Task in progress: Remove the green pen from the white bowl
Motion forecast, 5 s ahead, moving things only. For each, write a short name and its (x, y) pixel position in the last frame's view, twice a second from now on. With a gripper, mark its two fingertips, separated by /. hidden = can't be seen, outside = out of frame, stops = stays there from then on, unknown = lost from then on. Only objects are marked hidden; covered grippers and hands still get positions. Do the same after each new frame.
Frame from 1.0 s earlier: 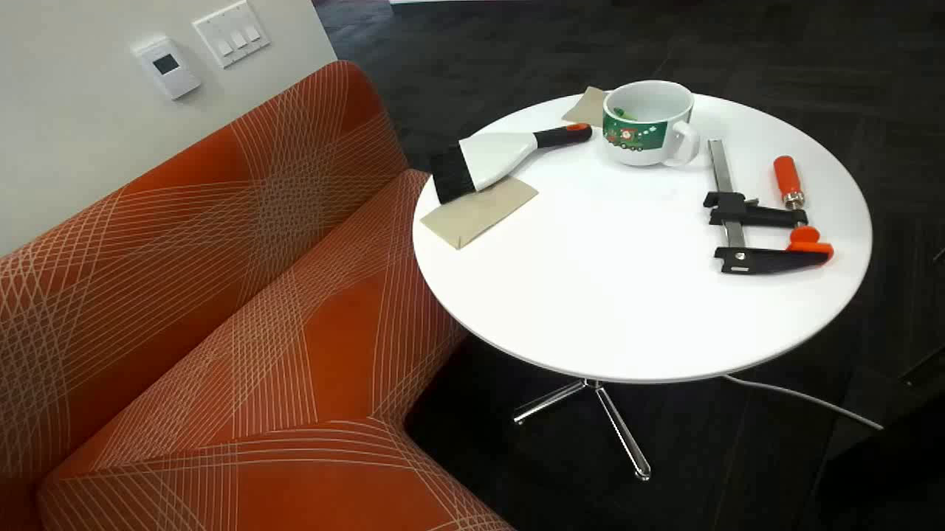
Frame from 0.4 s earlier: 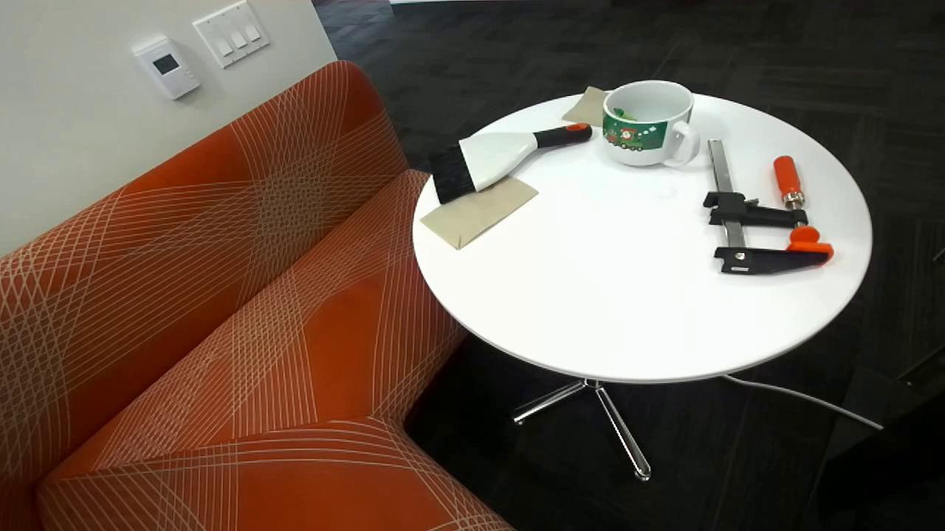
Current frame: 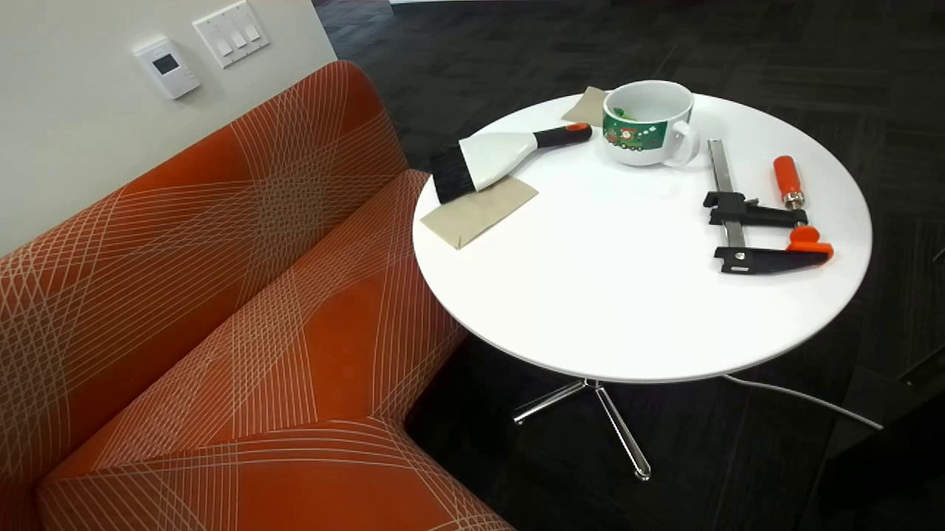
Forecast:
gripper: outside outside outside outside outside outside outside/(704, 3) (656, 23)/(707, 35) (645, 52)/(692, 67) (642, 84)/(662, 92) (637, 105)/(658, 114)

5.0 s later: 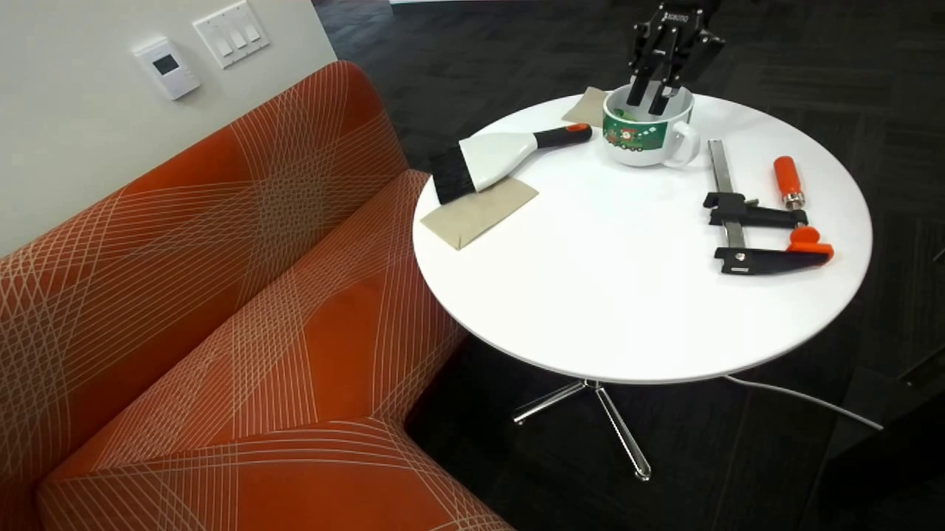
green pen: (641, 128) (641, 128) (639, 127) (649, 85) (663, 49) (661, 89) (658, 167) (634, 220) (606, 244) (598, 258) (598, 258)
gripper: (637, 105)/(658, 114) (629, 118)/(650, 128) (630, 128)/(635, 131) (638, 96)/(643, 98) (656, 56)/(663, 59) (653, 101)/(663, 103) (652, 180)/(663, 182) (627, 231)/(637, 233) (596, 252)/(610, 256) (564, 240)/(616, 256) (550, 221)/(617, 244)

